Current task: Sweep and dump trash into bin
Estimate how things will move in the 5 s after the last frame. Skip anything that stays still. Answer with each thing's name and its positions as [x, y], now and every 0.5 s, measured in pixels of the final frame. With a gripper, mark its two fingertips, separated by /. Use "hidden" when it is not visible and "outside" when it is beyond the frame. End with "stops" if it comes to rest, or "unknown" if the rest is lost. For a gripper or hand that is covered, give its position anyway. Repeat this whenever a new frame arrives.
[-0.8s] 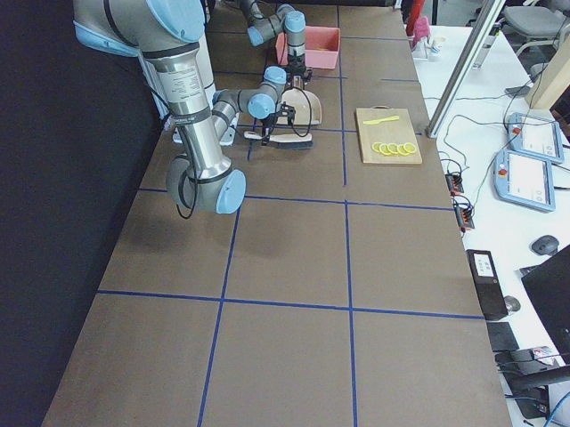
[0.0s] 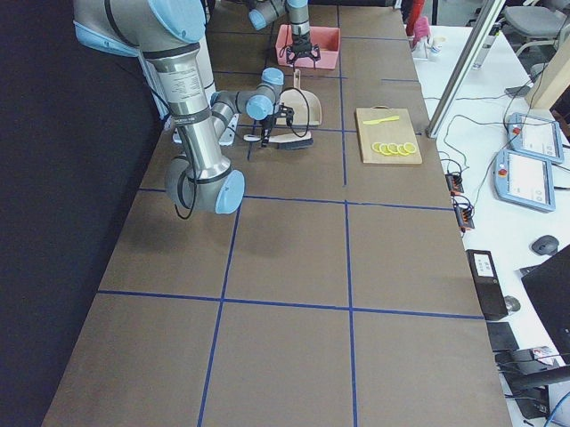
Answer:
beige hand brush with dark bristles: [282, 141] [282, 141] [284, 141] [294, 142] [314, 149] [326, 169] [321, 201] [301, 233] [295, 244] [294, 248] [293, 252]
robot's left gripper: [313, 72]/[295, 74] [330, 49]/[312, 55] [337, 22]/[324, 30] [330, 1]/[324, 8] outside/[317, 1] outside/[316, 1] stops
robot's right gripper: [264, 143]/[264, 147] [265, 143]/[265, 147] [265, 143]/[265, 147] [274, 143]/[274, 147] [293, 148]/[293, 152] [308, 173]/[308, 178] [299, 207]/[300, 213] [278, 237]/[279, 244] [274, 257]/[274, 263] [275, 258]/[275, 265] [279, 244]/[280, 265]

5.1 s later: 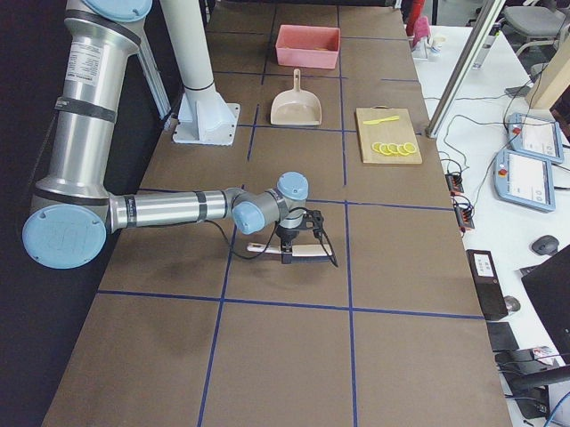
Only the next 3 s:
robot's right gripper: [284, 240]/[285, 263] [300, 244]/[303, 269] [301, 261]/[305, 290] [292, 275]/[294, 306] [291, 279]/[291, 310] stops

